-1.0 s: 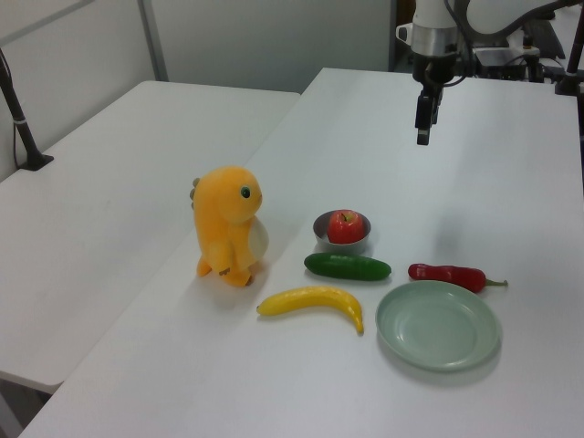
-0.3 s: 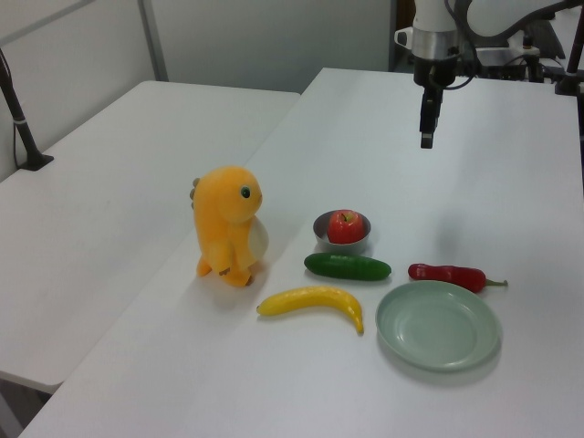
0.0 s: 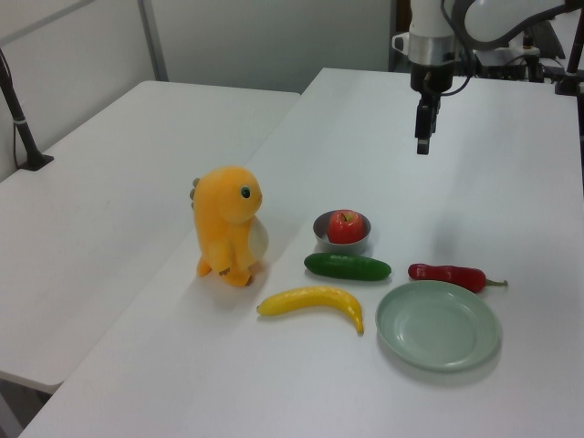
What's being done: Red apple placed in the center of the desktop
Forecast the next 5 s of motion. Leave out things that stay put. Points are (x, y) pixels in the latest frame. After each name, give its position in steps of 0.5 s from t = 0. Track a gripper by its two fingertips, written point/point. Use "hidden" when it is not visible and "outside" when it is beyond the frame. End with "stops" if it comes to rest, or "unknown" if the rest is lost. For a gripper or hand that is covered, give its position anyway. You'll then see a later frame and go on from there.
red apple: (346, 228) (346, 228) (346, 228) (346, 228) (344, 228) (336, 203) (368, 164) (404, 150) (402, 162) (396, 172) (392, 177)
gripper: (429, 134)/(423, 154) (401, 148)/(387, 167) (366, 193)/(351, 216) (350, 211)/(336, 237) (346, 218)/(336, 240) (338, 198)/(327, 218) (369, 149)/(358, 168) (406, 138)/(398, 157) (405, 149)/(396, 167) (397, 163)/(388, 181) (394, 167)/(384, 186)

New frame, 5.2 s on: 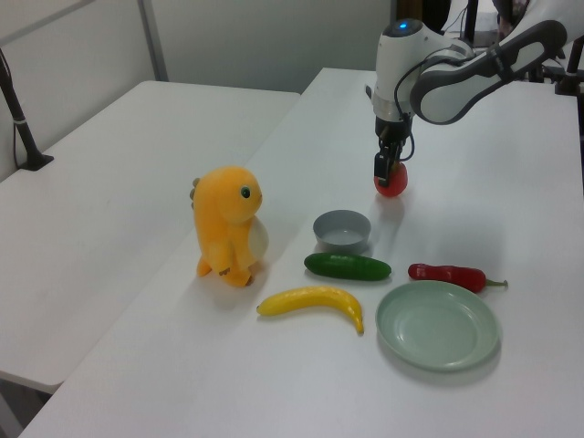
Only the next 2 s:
gripper: (393, 169)/(383, 187) (394, 163)/(380, 186) (392, 156)/(378, 180) (417, 121)/(402, 142) (433, 118)/(417, 136)

